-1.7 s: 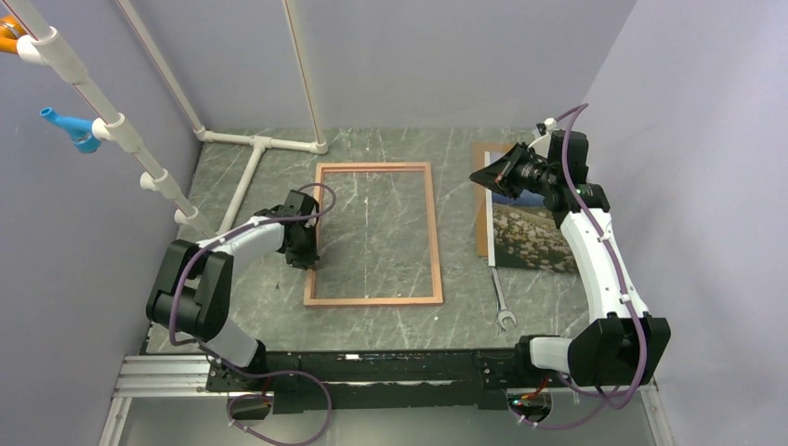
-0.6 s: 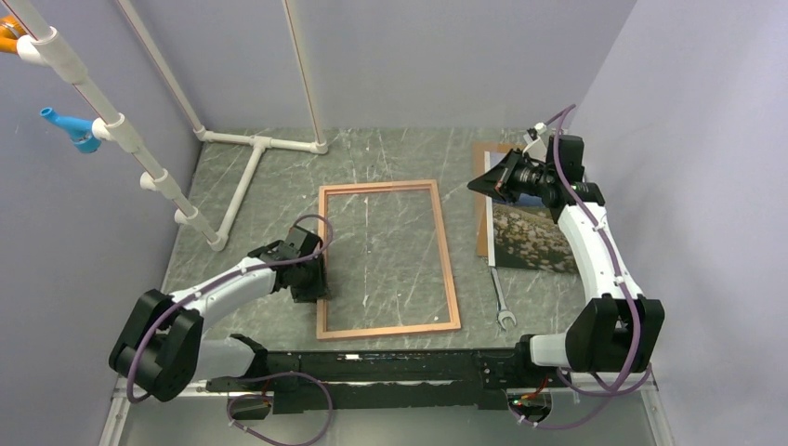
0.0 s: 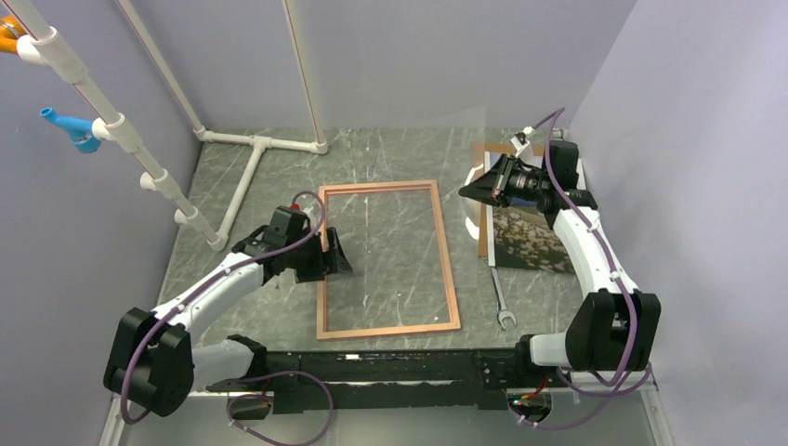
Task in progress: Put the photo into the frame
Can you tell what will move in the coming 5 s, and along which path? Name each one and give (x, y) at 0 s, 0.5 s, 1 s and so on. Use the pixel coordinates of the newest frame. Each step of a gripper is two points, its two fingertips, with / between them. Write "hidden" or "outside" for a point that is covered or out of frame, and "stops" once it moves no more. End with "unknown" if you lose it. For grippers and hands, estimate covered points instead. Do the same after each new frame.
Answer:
clear plastic sheet: (419, 200) (402, 207) (384, 215) (378, 224) (377, 227) (376, 227) (373, 230) (372, 232) (373, 236) stops
robot's left gripper: (325, 277)/(351, 270) (305, 278)/(322, 268) (307, 283)/(317, 277) (305, 289)/(313, 284) (304, 280)/(315, 274) (310, 277)/(319, 273) stops
robot's right gripper: (460, 191)/(460, 191) (436, 199)/(436, 199) (423, 198)/(423, 198) (417, 208)/(418, 208) (417, 211)/(418, 211) (415, 209)/(415, 209) (410, 211)/(410, 211) (409, 210)/(409, 210) (411, 216)/(411, 216) stops

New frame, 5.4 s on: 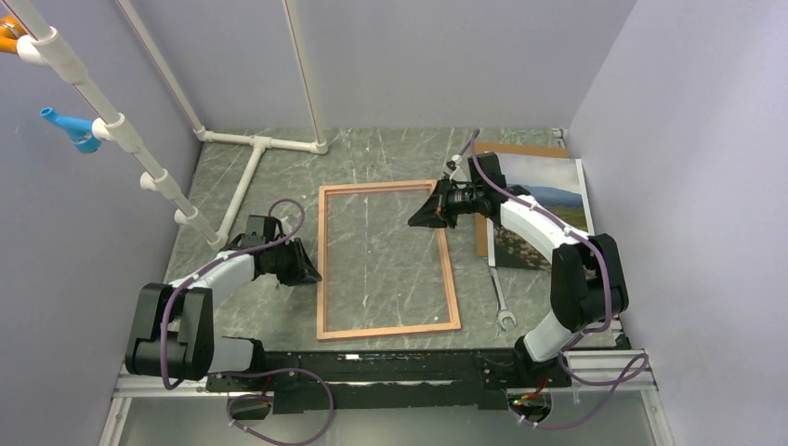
clear plastic sheet: (374, 243) (372, 242) (370, 241) (370, 241) (372, 243) (375, 245) (379, 248) (380, 250) (382, 252) stops
robot's right gripper: (409, 222)/(409, 223) (406, 221)/(407, 221) (402, 219)/(402, 219) (401, 219)/(401, 219) (403, 220)/(403, 221) (405, 221)/(406, 221) (410, 227)/(411, 228) (404, 229)/(414, 235) (404, 231)/(420, 239) (406, 238)/(427, 244) (411, 243)/(439, 247)

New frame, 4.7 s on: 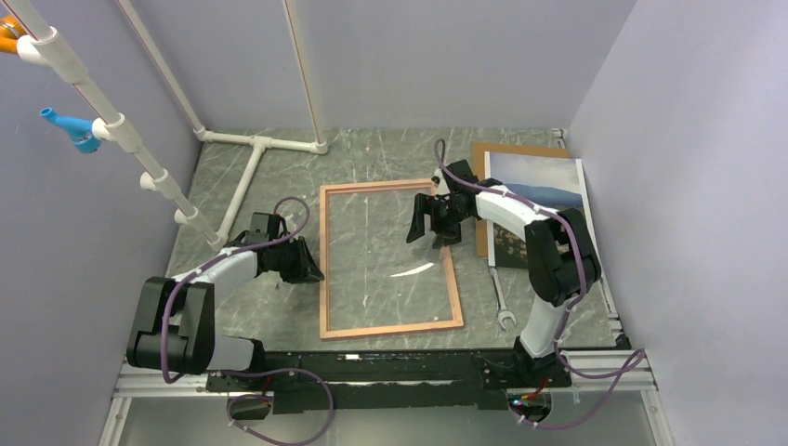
wooden picture frame: (387, 256) (387, 256) (386, 256) (386, 256) (378, 255) (364, 254) stops
clear plastic sheet: (385, 255) (387, 256) (386, 256) (386, 256) (378, 255) (364, 254) stops
robot's left gripper: (319, 279)/(323, 277) (319, 279)/(323, 277) (319, 279)/(323, 277) (303, 270)/(329, 262) (312, 237)/(337, 238) (316, 236)/(342, 239) (317, 236)/(342, 239) (323, 234)/(348, 237) (329, 230)/(351, 234) stops
robot's right gripper: (407, 241)/(432, 246) (413, 244)/(442, 247) (420, 243)/(451, 245) (425, 248)/(455, 252) (412, 245)/(440, 250) (397, 247)/(425, 251) (421, 236)/(448, 246) (485, 228)/(500, 251) (505, 249)/(508, 274) (507, 254)/(508, 271) (508, 254)/(508, 265)

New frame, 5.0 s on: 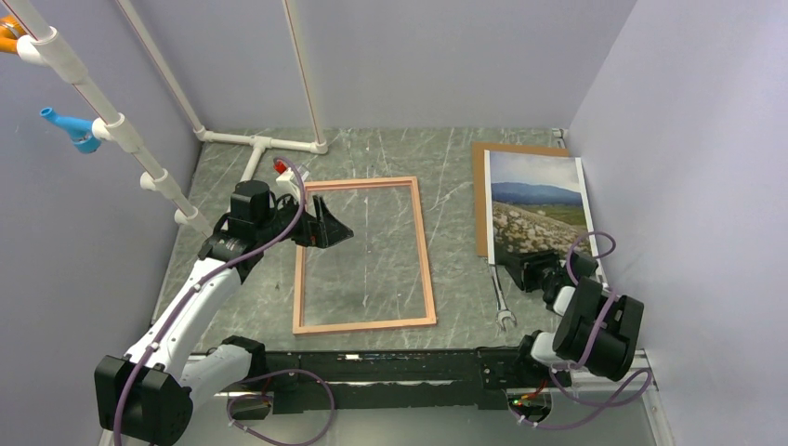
landscape photo: (538, 209) (538, 208) (537, 199) (508, 174) (467, 171) (424, 188) (386, 214) (377, 227) (384, 229) stops
robot's left gripper: (330, 228)/(352, 232) (330, 228)/(352, 232) (329, 228)/(352, 232) (324, 233)/(348, 234) (313, 236)/(341, 233) (291, 235)/(319, 225) (274, 244)/(299, 227) (276, 248)/(300, 230) (279, 247)/(302, 231) (287, 253)/(309, 238) (292, 257)/(313, 243)
robot's right gripper: (508, 253)/(508, 265) (510, 258)/(510, 258) (520, 232)/(521, 232) (471, 176)/(471, 176) (420, 203)/(421, 203) (383, 242)/(383, 242) (380, 275)/(380, 274) (396, 280)/(398, 277) (410, 286)/(433, 262) (423, 239)/(453, 239) (433, 236)/(450, 249)

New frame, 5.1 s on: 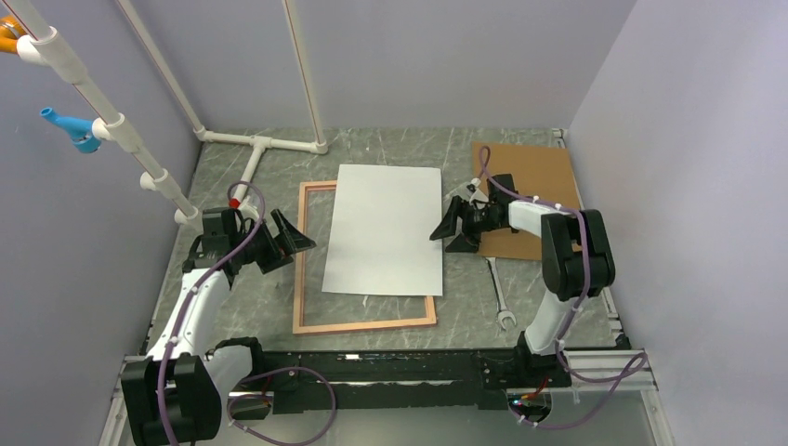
landscape photo: (384, 229) (385, 229) (385, 230) (384, 234) (374, 239) (369, 242) (365, 246) (361, 249) stops
robot's left gripper: (293, 258)/(314, 243) (292, 256)/(313, 242) (292, 256)/(313, 242) (284, 255)/(309, 243) (274, 257)/(302, 247) stops
robot's right gripper: (431, 237)/(446, 248) (429, 238)/(433, 242) (432, 233)/(432, 233) (433, 225)/(433, 226) (415, 225)/(415, 225) (412, 229)/(412, 229) (404, 231)/(405, 232) (403, 235)/(403, 235) (394, 241)/(394, 241) (393, 242)/(412, 251) (401, 238)/(431, 244)

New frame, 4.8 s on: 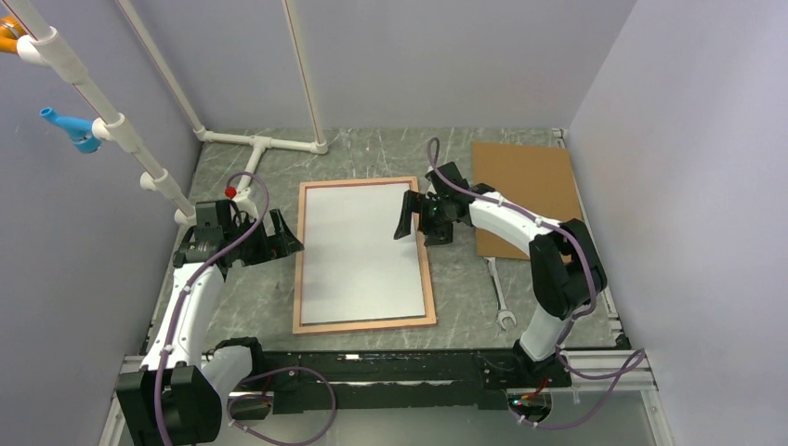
brown backing board: (527, 201) (527, 201) (527, 201) (527, 201) (527, 201) (527, 201) (527, 201) (529, 201) (519, 202) (486, 204) (453, 212)
robot's left gripper: (273, 254)/(302, 246) (272, 254)/(301, 246) (311, 250)/(342, 250) (398, 216)/(427, 220) (445, 228)/(466, 220) (471, 234)/(486, 224) (476, 237)/(488, 227) (482, 237)/(486, 233) (481, 234)/(481, 234) (449, 210)/(449, 210) (402, 237)/(402, 237)
robot's right gripper: (396, 236)/(424, 243) (426, 238)/(455, 247) (474, 240)/(497, 261) (505, 236)/(523, 261) (508, 237)/(527, 262) (507, 240)/(527, 265) (508, 240)/(527, 265) (506, 242)/(525, 267) (506, 240)/(524, 265) (505, 234)/(521, 259) (504, 231)/(519, 255)

